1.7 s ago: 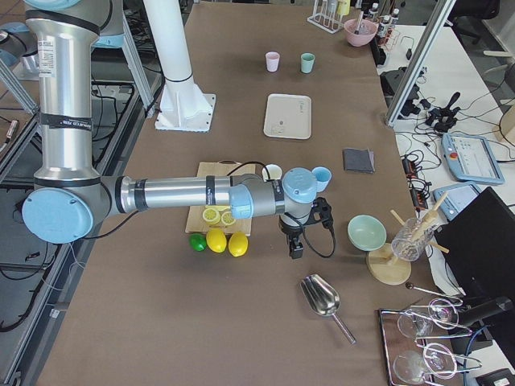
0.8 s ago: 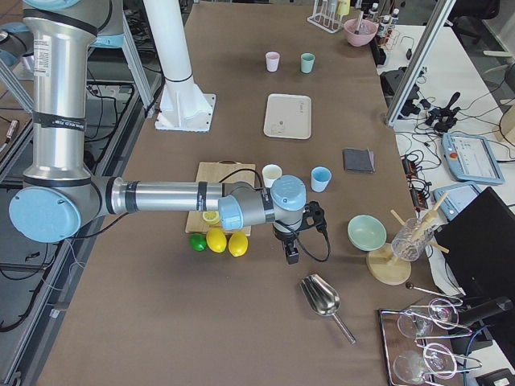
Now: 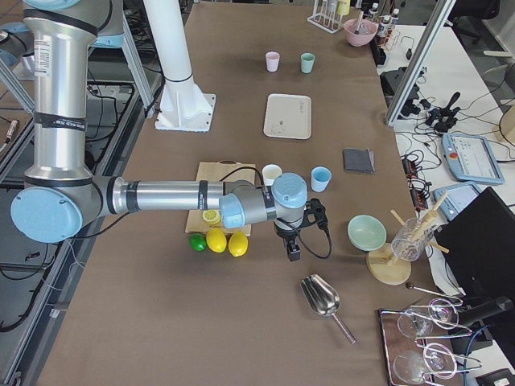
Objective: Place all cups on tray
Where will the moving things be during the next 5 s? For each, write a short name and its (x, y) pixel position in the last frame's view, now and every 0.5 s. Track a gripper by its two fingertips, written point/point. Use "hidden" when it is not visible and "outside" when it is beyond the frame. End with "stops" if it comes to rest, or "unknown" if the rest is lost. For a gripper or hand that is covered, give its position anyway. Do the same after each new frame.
cream white cup: (272, 175) (272, 175) (272, 175) (272, 175) (272, 175) (273, 172) (279, 159) (280, 145) (277, 132) (274, 122) (274, 123)
pink cup: (272, 61) (272, 61) (272, 61) (272, 61) (272, 61) (272, 61) (272, 61) (276, 67) (283, 77) (287, 84) hidden
right gripper: (291, 261)/(299, 259) (287, 237)/(294, 236) (284, 214)/(290, 213) (279, 198)/(285, 197) (275, 189)/(280, 188) (273, 179)/(278, 179) (280, 166)/(285, 165) (281, 152)/(286, 151) (277, 137)/(282, 136) (276, 128)/(280, 127) (282, 130)/(287, 130)
left gripper: outside outside outside (290, 28)/(290, 27) (288, 36)/(288, 33) (285, 44)/(285, 41) (276, 54)/(276, 51) (276, 64)/(276, 61) (283, 73)/(283, 70) (287, 81)/(287, 78) (286, 85)/(286, 81)

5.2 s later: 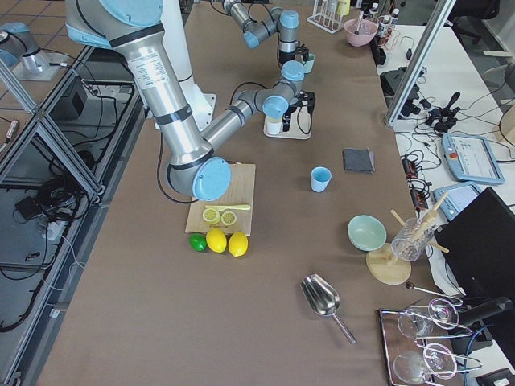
blue cup: (320, 179) (320, 179) (320, 179) (319, 178) (319, 178) (315, 154) (310, 127) (297, 120) hidden hidden hidden
mint green cup: (307, 63) (307, 63) (307, 63) (307, 63) (307, 63) (307, 63) (307, 64) hidden hidden hidden (302, 94)
right gripper: (284, 131)/(289, 131) (311, 168)/(317, 168) (316, 175)/(322, 175) (318, 178)/(325, 177) (321, 181)/(327, 180) (317, 158)/(323, 157) (311, 130)/(315, 129) (297, 123)/(302, 122) (302, 140)/(308, 139) (307, 156)/(313, 156) (310, 183)/(317, 183)
left gripper: (286, 86)/(286, 83) (299, 62)/(299, 58) (302, 58)/(302, 55) (305, 58)/(305, 55) (308, 58)/(308, 55) (308, 59)/(308, 55) (307, 61)/(307, 58) (306, 76)/(306, 72) (306, 77)/(306, 74) (306, 79)/(306, 76) (307, 61)/(307, 58)

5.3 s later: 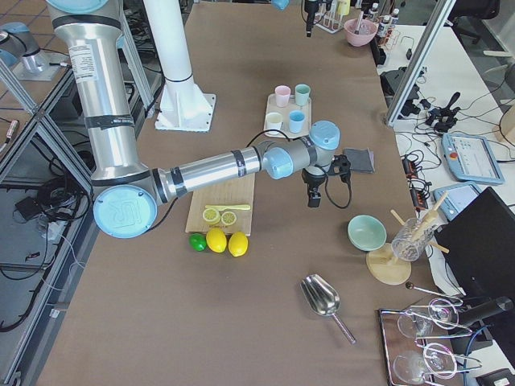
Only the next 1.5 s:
right gripper: (310, 207)/(317, 207) (310, 228)/(318, 227) (310, 245)/(318, 244) (306, 252)/(314, 252)

